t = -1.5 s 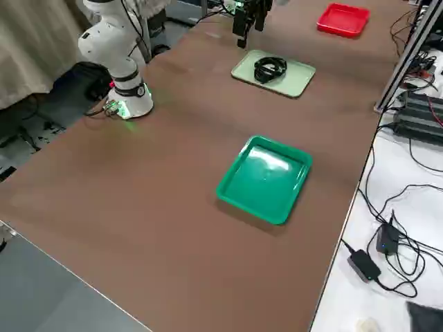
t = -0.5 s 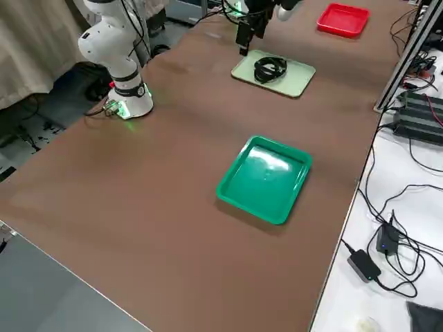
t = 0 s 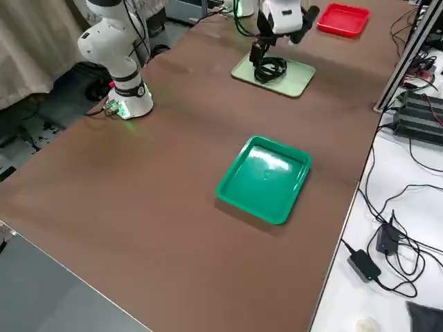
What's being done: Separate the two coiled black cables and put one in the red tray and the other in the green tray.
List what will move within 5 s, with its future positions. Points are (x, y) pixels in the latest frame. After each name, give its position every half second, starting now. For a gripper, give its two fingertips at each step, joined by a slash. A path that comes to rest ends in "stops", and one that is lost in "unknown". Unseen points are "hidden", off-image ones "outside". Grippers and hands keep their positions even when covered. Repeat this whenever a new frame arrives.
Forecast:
coiled black cable: (271, 67) hidden hidden hidden hidden hidden hidden hidden hidden (284, 19) (285, 21)
left gripper: (253, 66)/(258, 62) (254, 72)/(260, 66) (254, 77)/(262, 70) (257, 78)/(263, 70) (259, 78)/(265, 70) (262, 78)/(267, 72) (266, 79)/(269, 75) (268, 78)/(271, 75) (270, 77)/(273, 74) stops
right gripper: (267, 50)/(271, 47) (275, 57)/(280, 54) (284, 64)/(289, 60) (283, 65)/(288, 62) (283, 67)/(286, 64) (283, 66)/(286, 63) (285, 63)/(288, 61) (290, 47)/(292, 45) (293, 33)/(296, 31) (296, 23)/(298, 21) (295, 23)/(298, 21)

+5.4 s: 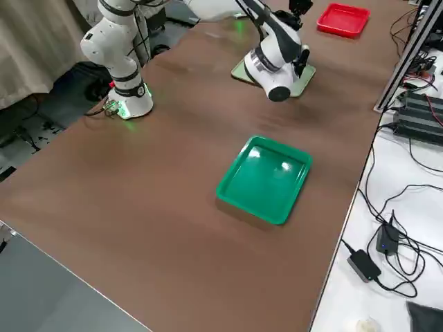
coiled black cable: (285, 21) (285, 21) (286, 20) (287, 19) (290, 17) (293, 16) (322, 10) (336, 10) (339, 14) (342, 17) (343, 19)
coiled black cable: hidden hidden hidden hidden hidden (287, 72) hidden hidden hidden (255, 174) (255, 175)
left gripper: (270, 76)/(275, 71) (271, 76)/(275, 72) (272, 77)/(275, 73) (273, 76)/(276, 73) (274, 74)/(277, 71) (276, 73)/(278, 70) (257, 126)/(259, 123) (248, 153)/(251, 150) (246, 162)/(249, 159) (244, 172)/(248, 168) (248, 165)/(251, 161)
right gripper: (295, 24)/(298, 21) (295, 23)/(298, 21) (295, 23)/(298, 21) (297, 22)/(300, 19) (300, 19)/(303, 17) (303, 17)/(306, 15) (331, 9)/(334, 7) (342, 7)/(345, 6) (343, 10)/(345, 8) (343, 13)/(346, 11) outside

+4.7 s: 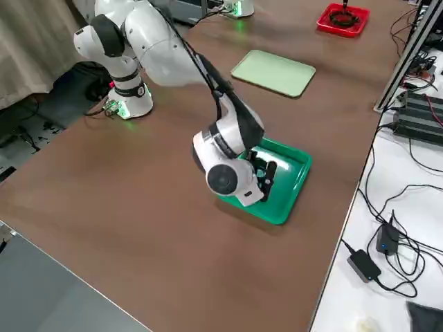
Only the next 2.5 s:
left gripper: (244, 176)/(247, 172) (250, 158)/(254, 153) (257, 134)/(260, 130) (262, 90)/(265, 87) (268, 45)/(271, 44) (256, 41)/(258, 39)
right gripper: (343, 15)/(346, 12) outside outside outside (287, 28)/(290, 27) (275, 24)/(278, 24)

